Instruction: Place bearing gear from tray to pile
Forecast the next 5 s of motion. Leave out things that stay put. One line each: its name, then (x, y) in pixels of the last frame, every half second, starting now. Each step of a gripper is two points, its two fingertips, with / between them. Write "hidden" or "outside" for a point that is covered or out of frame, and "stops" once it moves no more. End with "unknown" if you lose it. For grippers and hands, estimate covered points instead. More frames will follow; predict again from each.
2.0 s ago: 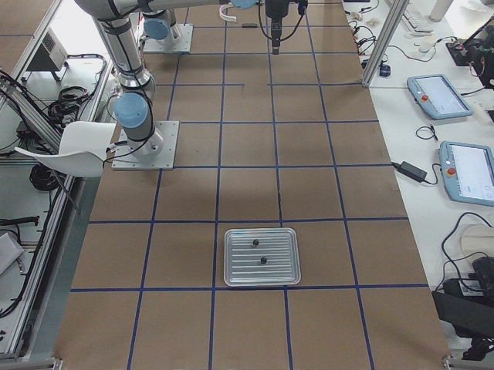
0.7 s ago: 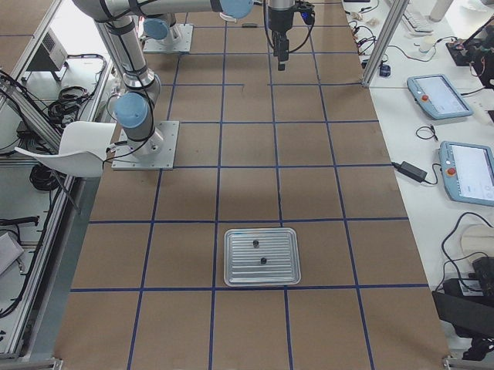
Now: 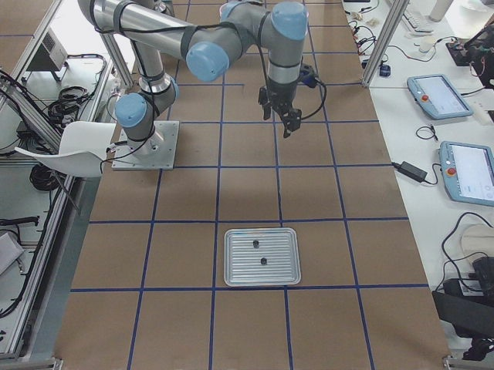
small black bearing gear: (263, 261) (263, 261) (263, 261) (263, 261) (263, 261) (263, 261) (268, 240) (273, 215) (279, 191) (279, 134) (279, 70)
robot's right gripper: (268, 121)/(286, 138) (256, 194)/(280, 209) (261, 233)/(285, 245) (258, 249)/(281, 261) (254, 256)/(275, 267) (254, 256)/(271, 265) (258, 259)/(267, 264) (261, 259)/(267, 262) (276, 198)/(281, 203) (279, 113)/(282, 117) (279, 65)/(281, 69)

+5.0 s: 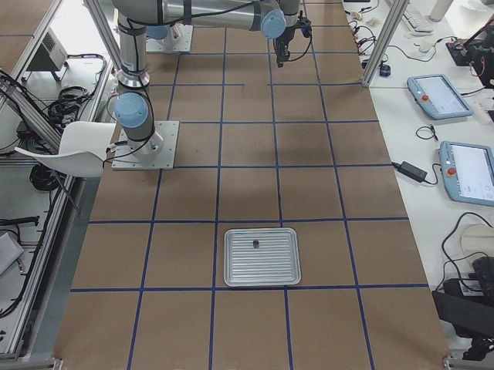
small black bearing gear: (279, 66) (275, 69) (270, 72) (267, 74) (267, 74) (267, 74) (267, 74) (267, 74) (268, 73) (270, 63) (272, 41)
robot's left gripper: outside outside outside outside (272, 18)/(273, 27) (271, 53)/(271, 63) (268, 64)/(268, 75) (265, 67)/(266, 77) (267, 70)/(267, 76) (269, 67)/(269, 70) (272, 34)/(272, 37)
robot's right gripper: (279, 64)/(280, 68) (269, 71)/(270, 74) (267, 71)/(269, 76) (275, 63)/(282, 76) (281, 91)/(291, 106) (268, 164)/(281, 183) (259, 220)/(273, 240) (254, 229)/(268, 248) (254, 234)/(269, 251) (250, 238)/(264, 253) (250, 242)/(260, 252)

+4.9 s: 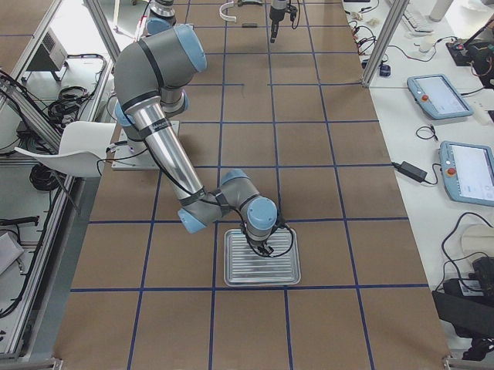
small black bearing gear: hidden hidden (279, 200) (277, 162) (274, 94) (267, 76) (263, 72) (262, 76) (261, 81) stops
robot's left gripper: (272, 42)/(272, 44) (268, 11)/(267, 14) (255, 7)/(254, 8) (250, 13)/(250, 15) (255, 7)/(253, 12) outside/(264, 2) outside/(270, 2) (275, 2)/(270, 8) (274, 15)/(270, 22) (268, 49)/(268, 59) (259, 70)/(259, 81)
robot's right gripper: (249, 240)/(261, 253) (253, 245)/(257, 250) (263, 229)/(267, 234) (280, 155)/(285, 159) (274, 92)/(277, 95) (265, 67)/(266, 71) (259, 73)/(260, 76) (262, 69)/(264, 78) (281, 55)/(282, 69) (276, 46)/(277, 61) (269, 40)/(270, 55)

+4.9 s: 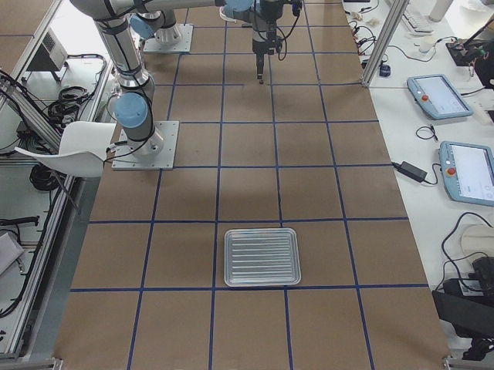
robot's left gripper: (260, 68)/(260, 79) (261, 74)/(261, 84) (261, 76)/(261, 87) (262, 79)/(262, 86) (263, 80)/(263, 83) (268, 61)/(268, 64) (264, 37)/(263, 39) (259, 19)/(258, 21) (254, 15)/(253, 17) (252, 16)/(251, 19) (253, 6)/(251, 13)

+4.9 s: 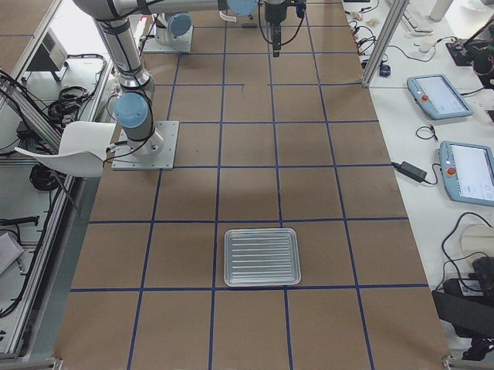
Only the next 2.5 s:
robot's left gripper: (252, 8)/(250, 15) outside/(262, 2) outside outside outside outside

